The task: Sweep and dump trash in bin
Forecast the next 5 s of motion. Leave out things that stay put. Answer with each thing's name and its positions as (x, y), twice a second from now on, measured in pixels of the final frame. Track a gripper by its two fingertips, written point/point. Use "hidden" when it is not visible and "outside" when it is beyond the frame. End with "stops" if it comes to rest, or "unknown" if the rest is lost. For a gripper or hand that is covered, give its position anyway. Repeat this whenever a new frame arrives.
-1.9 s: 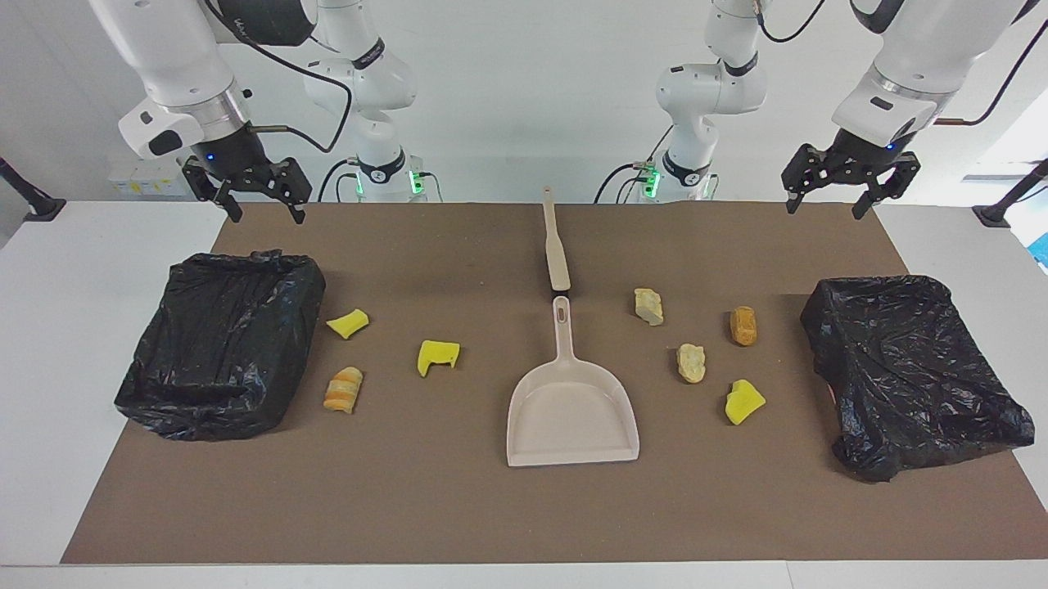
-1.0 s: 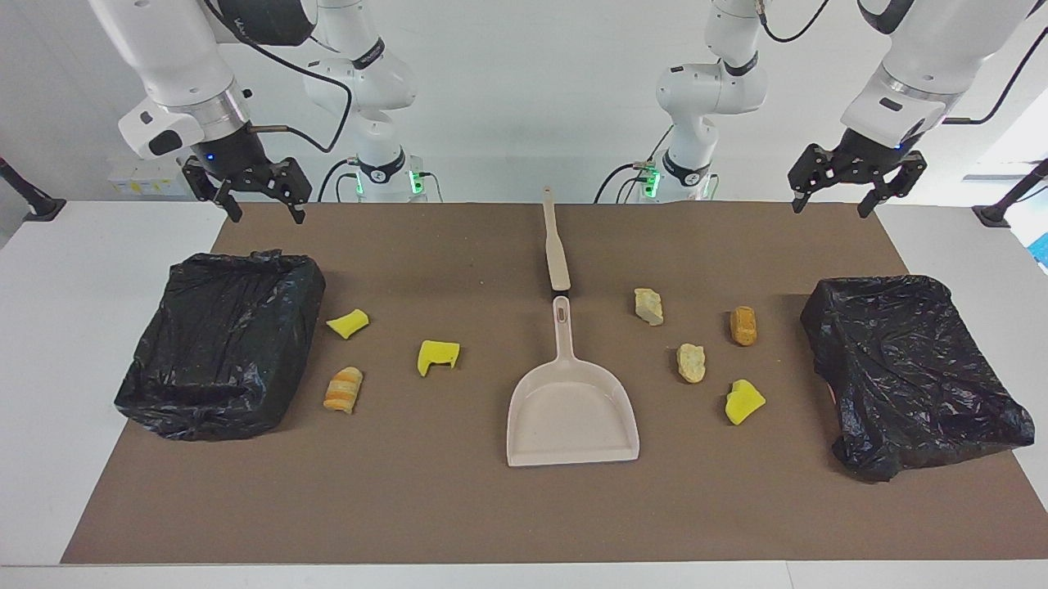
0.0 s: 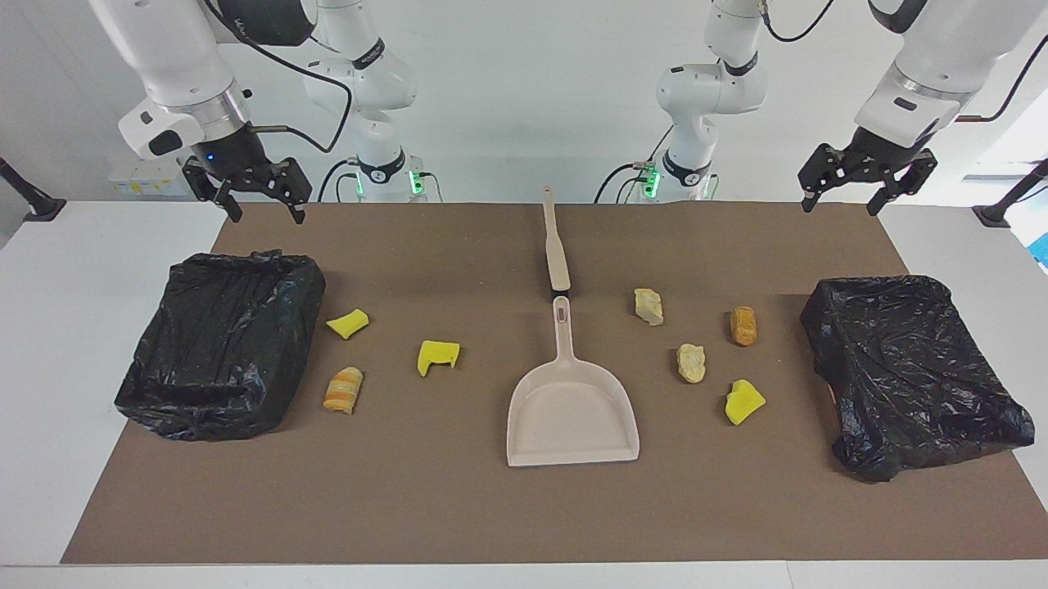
robot's left gripper: (810, 207)/(871, 210) (815, 208)/(876, 209) (813, 207)/(873, 209) (811, 208)/(871, 210) (765, 204)/(823, 210) (673, 202)/(724, 205) (613, 209)/(660, 211) (577, 208)/(621, 210) (538, 209)/(577, 210) (534, 216)/(572, 215) (535, 215)/(558, 215)

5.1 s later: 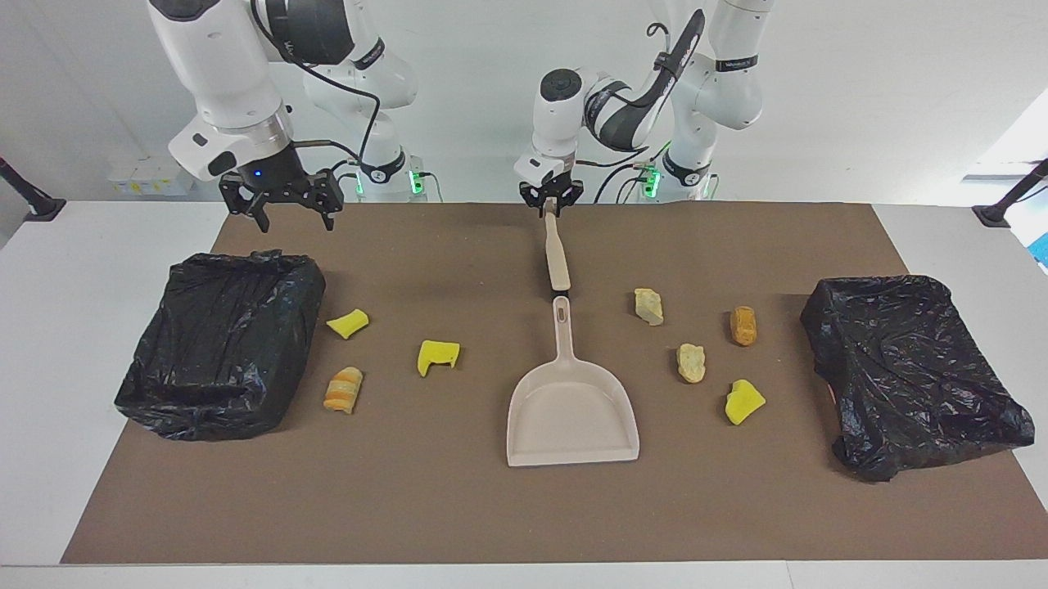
beige dustpan: (570, 406) (570, 406) (570, 406) (570, 406) (570, 406) (570, 406) (570, 406) (570, 406) (563, 406) (554, 402) (549, 397)
beige hand brush: (555, 249) (555, 249) (556, 249) (581, 259) (663, 280) (754, 301) (779, 304) (739, 301) (730, 308) (758, 334) (795, 385)
golden brown bread roll: (743, 326) (743, 326) (743, 326) (743, 326) (743, 326) (743, 326) (735, 324) (709, 317) (677, 309) stops
robot's left gripper: (538, 216)/(555, 215) (538, 217)/(558, 216) (544, 217)/(555, 217) (572, 219)/(583, 219) (662, 237)/(674, 238) (751, 255)/(763, 256) (778, 256)/(790, 256) (738, 256)/(750, 257) (721, 255)/(733, 257) (754, 281)/(767, 283) (801, 341)/(814, 344)
robot's right gripper: (267, 228)/(326, 227) (305, 257)/(362, 253) (361, 297)/(416, 291) (409, 326)/(462, 321) (493, 339)/(543, 337) (545, 332)/(587, 333) (545, 339)/(578, 340) (547, 341)/(569, 341) (543, 341)/(559, 341) (538, 338)/(558, 338) (527, 330)/(542, 329)

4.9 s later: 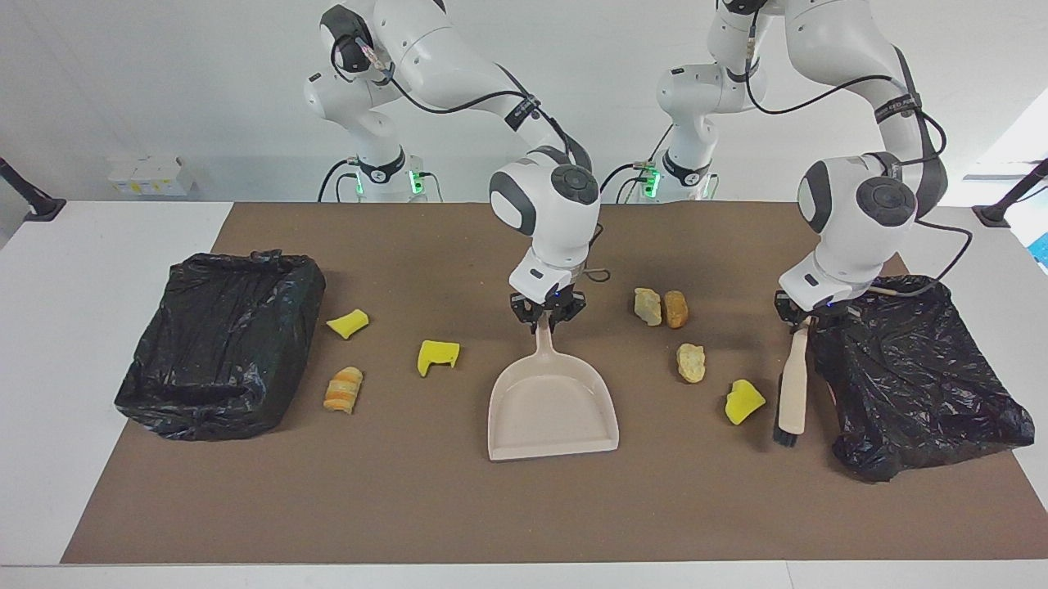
beige dustpan: (552, 398) (538, 391) (528, 353) (526, 337) (526, 335) (530, 334) (548, 330) (568, 326) stops
beige hand brush: (794, 383) (794, 395) (746, 371) (701, 338) (703, 314) (720, 300) (695, 292) (649, 292) (622, 291) (642, 301) (673, 338)
pale angular bread chunk: (649, 306) (649, 306) (649, 306) (649, 306) (649, 304) (649, 304) (643, 305) (607, 305) (564, 303) (558, 306) (555, 308)
pale rounded bread piece: (691, 362) (691, 362) (681, 355) (647, 334) (640, 326) (640, 326) (636, 327) (616, 334) (596, 339) stops
golden brown bread roll: (675, 308) (675, 308) (675, 308) (675, 308) (675, 308) (675, 308) (669, 309) (631, 311) (585, 308) (578, 309) (575, 311)
yellow sponge piece with green back: (743, 401) (743, 401) (715, 389) (670, 355) (665, 344) (665, 344) (664, 344) (651, 348) (632, 353) stops
robot's left gripper: (795, 331)/(809, 335) (799, 345)/(813, 348) (757, 316)/(769, 321) (720, 289)/(731, 294) (711, 264)/(723, 266) (705, 253)/(717, 251) (671, 247)/(681, 244) (629, 256)/(639, 255) (600, 244)/(611, 245) (640, 254)/(652, 255) (677, 290)/(688, 292)
robot's right gripper: (533, 332)/(548, 332) (487, 329)/(501, 323) (459, 324)/(465, 311) (463, 322)/(467, 309) (463, 321)/(467, 309) (466, 320)/(469, 307) (490, 322)/(492, 310) stops

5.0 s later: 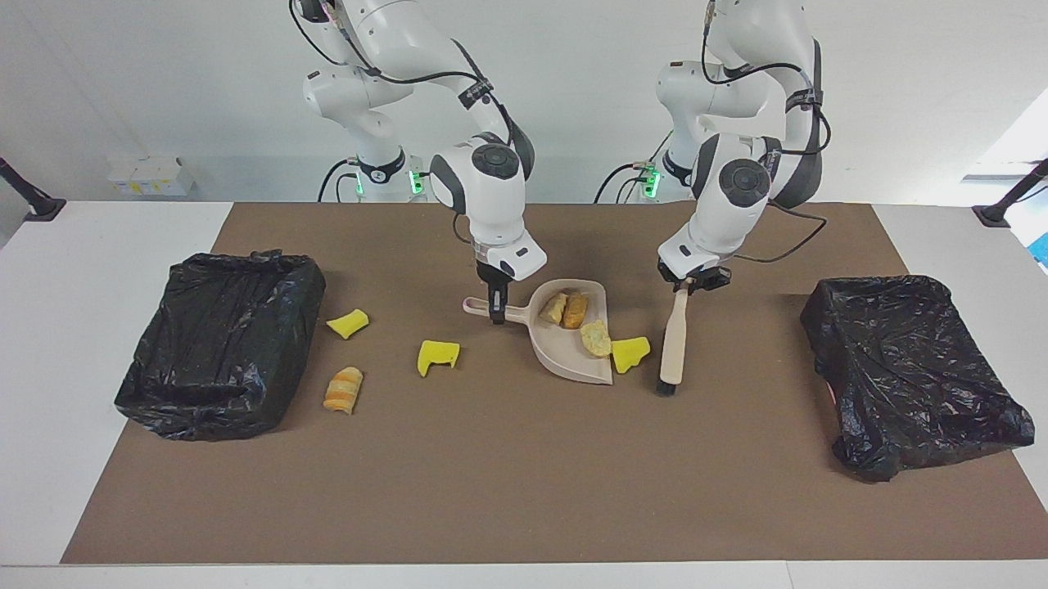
beige dustpan: (562, 327) (562, 327) (559, 328) (555, 331) (523, 327) (461, 321) (372, 320) (262, 300) (182, 287) (157, 297) (149, 299)
beige hand brush: (675, 339) (624, 318) (629, 307) (638, 292) (626, 265) (594, 241) (578, 233) stops
pale angular bread chunk: (555, 308) (555, 308) (549, 306) (542, 308) (515, 306) (457, 301) (374, 299) (269, 280) (195, 266) (190, 288) (230, 316)
pale rounded bread piece: (596, 337) (574, 334) (561, 330) (550, 331) (530, 336) (476, 337) (383, 338) (272, 318) (196, 306) (190, 337) (246, 381)
golden brown bread roll: (575, 311) (575, 309) (573, 306) (568, 307) (541, 303) (486, 294) (406, 294) (304, 277) (232, 270) (220, 301) (246, 341)
yellow sponge piece with green back: (630, 353) (592, 343) (587, 340) (580, 342) (556, 348) (501, 348) (407, 357) (294, 337) (217, 326) (200, 354) (208, 383)
robot's left gripper: (677, 290)/(689, 292) (635, 275)/(645, 279) (630, 259)/(641, 262) (633, 246)/(645, 246) (618, 222)/(629, 221) (577, 205)/(588, 204) (565, 198)/(575, 197) (563, 198)/(574, 197) (555, 213)/(590, 213) (594, 248)/(637, 251) (671, 227)/(722, 232)
robot's right gripper: (498, 324)/(499, 312) (498, 324)/(499, 312) (495, 325)/(496, 313) (492, 327)/(493, 315) (465, 333)/(466, 321) (388, 324)/(390, 310) (292, 314)/(298, 299) (165, 295)/(174, 280) (77, 267)/(86, 253) (50, 259)/(65, 245) (43, 254)/(56, 239)

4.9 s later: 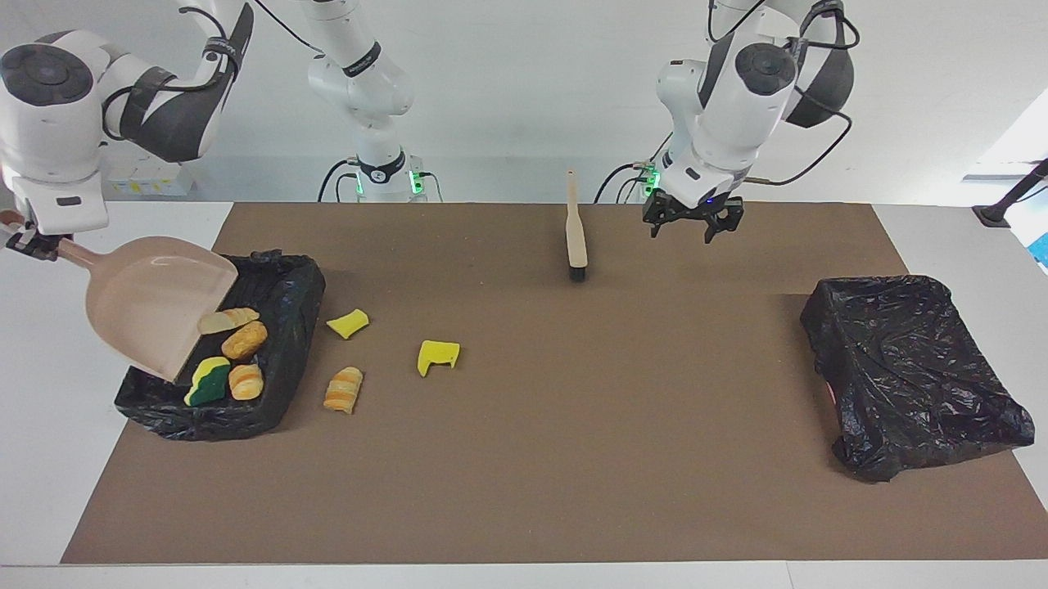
beige dustpan: (152, 299) (139, 298) (162, 303) (200, 324) (299, 344) (403, 364) (499, 373) (551, 383) (561, 387) stops
robot's left gripper: (657, 234)/(707, 239) (740, 194)/(796, 201) (767, 186)/(824, 193) (767, 186)/(823, 193) (767, 185)/(823, 193) (767, 185)/(823, 193) (767, 185)/(823, 193) (767, 185)/(823, 193) (767, 185)/(823, 193) (767, 186)/(824, 193) (757, 189)/(815, 198)
robot's right gripper: (46, 256)/(60, 242) (30, 246)/(45, 233) (59, 240)/(77, 229) (123, 251)/(144, 243) (248, 267)/(268, 262) (384, 282)/(403, 280) (483, 300)/(499, 299) (547, 314)/(562, 314) (547, 318)/(570, 319) (539, 289)/(584, 291) (536, 228)/(579, 232)

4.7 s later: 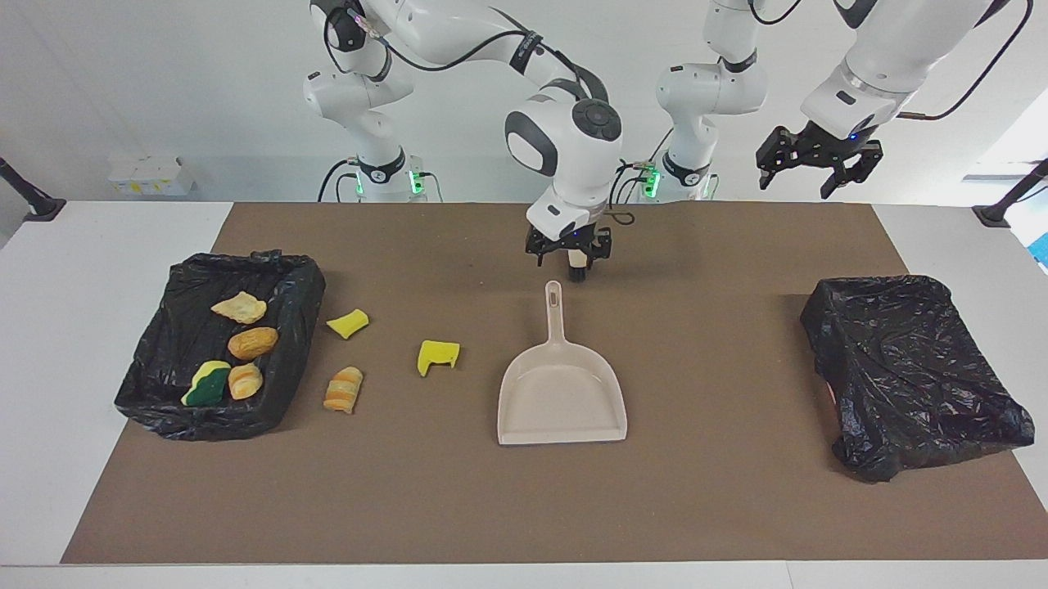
beige hand brush: (575, 232) (575, 232) (575, 232) (575, 232) hidden hidden hidden hidden (537, 231) (534, 231) (432, 260)
robot's left gripper: (766, 186)/(823, 193) (742, 200)/(800, 208) (652, 232)/(704, 242) (585, 269)/(633, 274) (545, 301)/(590, 305) (539, 315)/(582, 319) (536, 315)/(575, 319) (537, 316)/(573, 319) (543, 318)/(569, 321) (555, 321)/(570, 324) (596, 308)/(610, 315)
robot's right gripper: (541, 267)/(585, 271) (541, 216)/(583, 220) (544, 200)/(583, 202) (546, 198)/(582, 198) (553, 200)/(582, 199) (556, 201)/(577, 201) (561, 201)/(573, 200) (557, 198)/(567, 197) (533, 194)/(544, 195) (489, 203)/(499, 206) (426, 220)/(437, 225)

